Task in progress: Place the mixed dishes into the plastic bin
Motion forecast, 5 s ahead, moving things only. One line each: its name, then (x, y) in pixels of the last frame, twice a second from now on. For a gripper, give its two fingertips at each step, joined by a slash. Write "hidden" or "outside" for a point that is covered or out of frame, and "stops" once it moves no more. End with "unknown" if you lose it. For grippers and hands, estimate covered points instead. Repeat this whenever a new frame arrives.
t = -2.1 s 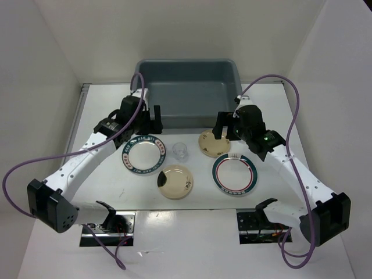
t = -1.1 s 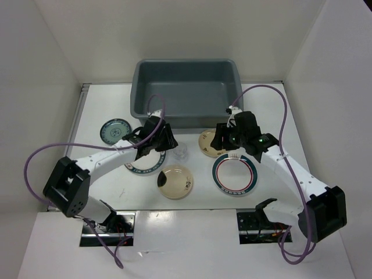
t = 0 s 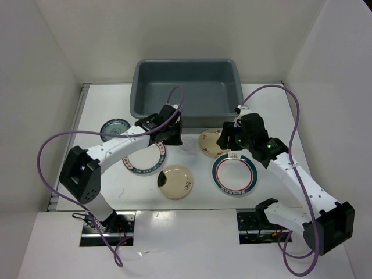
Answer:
clear plastic cup: (187, 145) (187, 93) (168, 97) (158, 98) (152, 95) (152, 95) (152, 95) (152, 95) (152, 95) hidden hidden
clear plastic cup: hidden hidden hidden hidden hidden (244, 134) (244, 134) (244, 134) (243, 134) (243, 110) (222, 93)
robot's left gripper: (181, 143)/(181, 143) (169, 78)/(169, 78) (157, 99)/(157, 99) (153, 97)/(153, 97) (146, 92)/(153, 91) (160, 80)/(168, 80) (183, 116)/(190, 116) (181, 116)/(188, 117) (180, 117)/(187, 118) (177, 114)/(186, 115) (134, 90)/(143, 88)
robot's right gripper: (218, 142)/(228, 141) (217, 140)/(229, 140) (220, 138)/(231, 139) (219, 140)/(231, 140) (218, 140)/(230, 141) (240, 123)/(253, 129) (255, 128)/(263, 133) (250, 132)/(254, 135) (249, 135)/(249, 135) (259, 119)/(259, 119) (217, 93)/(217, 93)

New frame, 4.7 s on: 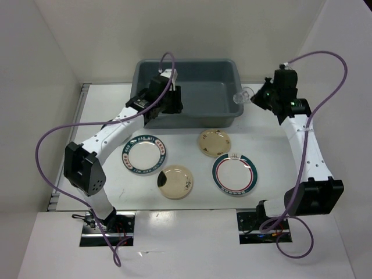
clear plastic cup: (244, 96) (210, 91) (200, 94) (215, 98) (224, 101) stops
robot's left gripper: (172, 106)/(181, 106) (129, 89)/(138, 87) (139, 96)/(147, 94) (140, 100)/(148, 98) (139, 101)/(148, 99) (140, 102)/(148, 100) (122, 123)/(132, 119) (121, 167)/(129, 160) (128, 168)/(134, 161) (133, 165)/(134, 163) (131, 159)/(131, 159)
robot's right gripper: (252, 99)/(252, 99) (209, 94)/(209, 94) (200, 92)/(200, 92) (228, 95)/(228, 95) (225, 101)/(230, 102) (226, 90)/(235, 91) (236, 91)/(246, 93) (238, 100)/(248, 102) stops

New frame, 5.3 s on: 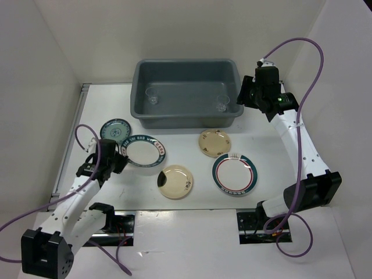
white plate with lettered green rim: (143, 151) (152, 141) (165, 131) (176, 118) (188, 104) stops
robot's left gripper: (128, 160)/(128, 160) (134, 148)/(134, 148) (166, 129)/(166, 129) (174, 92)/(174, 92) (173, 103)/(173, 103) (169, 92)/(183, 86) (166, 113)/(179, 116) (166, 146)/(179, 149) (194, 161)/(203, 166) (193, 169)/(205, 171) (207, 175)/(215, 174)
robot's right gripper: (239, 99)/(249, 101) (237, 98)/(247, 100) (236, 100)/(247, 102) (237, 100)/(248, 103) (239, 101)/(251, 104) (245, 112)/(260, 115) (241, 129)/(255, 131) (240, 143)/(253, 146) (247, 141)/(259, 146) (249, 127)/(261, 134) (242, 128)/(255, 133)

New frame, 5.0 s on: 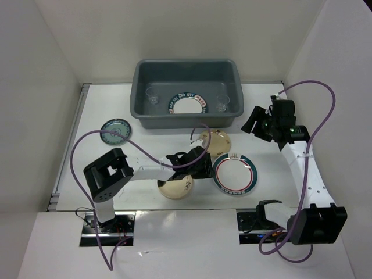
white plate with green and red rim: (235, 174) (237, 166) (240, 158) (212, 106) (180, 79) (183, 95) (187, 102) stops
robot's left gripper: (207, 175)/(215, 174) (219, 175)/(219, 175) (220, 171)/(220, 171) (192, 86)/(192, 86) (163, 92)/(163, 92) (169, 96)/(169, 96) (168, 103)/(176, 99) (167, 79)/(179, 74) (162, 102)/(174, 97) (160, 108)/(172, 104) (159, 108)/(171, 103)
robot's right gripper: (242, 128)/(255, 133) (242, 129)/(254, 134) (248, 121)/(263, 127) (270, 96)/(290, 106) (265, 101)/(285, 111) (261, 102)/(280, 112) (257, 103)/(276, 112) (247, 132)/(262, 140) (232, 151)/(240, 160) (222, 146)/(229, 154) (223, 149)/(228, 153)

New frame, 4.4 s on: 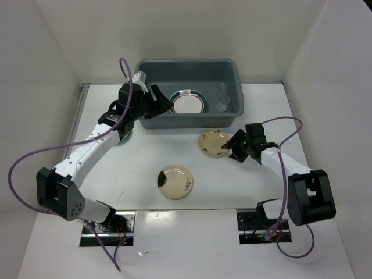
beige floral plate: (214, 143) (214, 143) (214, 144) (211, 143) (200, 126) (190, 93) (191, 96) (189, 97) (188, 102) stops
robot's left gripper: (161, 109)/(173, 104) (159, 108)/(171, 103) (158, 109)/(171, 104) (159, 109)/(171, 104) (146, 102)/(159, 96) (143, 107)/(156, 101) (143, 122)/(157, 118) (144, 137)/(159, 135) (145, 158)/(157, 156) (149, 180)/(159, 176) (159, 183)/(164, 181)
robot's right gripper: (222, 147)/(230, 155) (223, 148)/(228, 153) (225, 150)/(225, 150) (224, 153)/(224, 153) (217, 130)/(217, 130) (205, 96)/(205, 96) (204, 98)/(204, 98) (199, 94)/(204, 96) (207, 80)/(217, 83) (220, 82)/(231, 85) (224, 85)/(235, 88)

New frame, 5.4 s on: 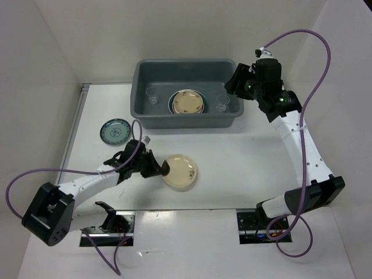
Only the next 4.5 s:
beige plate with dark patch: (179, 171) (209, 109) (193, 87) (192, 97) (189, 101) stops
small blue-green patterned plate: (116, 131) (116, 131) (116, 131) hidden (116, 131) (116, 131) (116, 131) (116, 130) (121, 116) (130, 51)
robot's left gripper: (164, 172)/(164, 172) (192, 109)/(192, 109) (180, 91)/(180, 91) (179, 100)/(181, 99) (163, 78)/(176, 73) (106, 121)/(117, 109) (106, 144)/(113, 130) (112, 146)/(114, 136) (106, 133)/(106, 133) (109, 62)/(109, 62)
robot's right gripper: (226, 85)/(237, 89) (229, 84)/(241, 87) (230, 95)/(242, 99) (231, 97)/(243, 101) (232, 97)/(244, 100) (231, 106)/(242, 109) (233, 107)/(244, 109) stops

